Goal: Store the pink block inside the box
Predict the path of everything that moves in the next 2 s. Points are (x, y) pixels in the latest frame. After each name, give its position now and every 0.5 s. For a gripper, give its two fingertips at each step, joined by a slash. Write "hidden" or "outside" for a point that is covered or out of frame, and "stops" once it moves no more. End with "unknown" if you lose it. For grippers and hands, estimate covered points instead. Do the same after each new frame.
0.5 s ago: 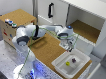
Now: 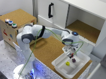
gripper: (74, 54)/(73, 52) (76, 62)/(76, 59) (75, 66)/(75, 63) (75, 65)/(76, 63) (75, 66)/(77, 61)

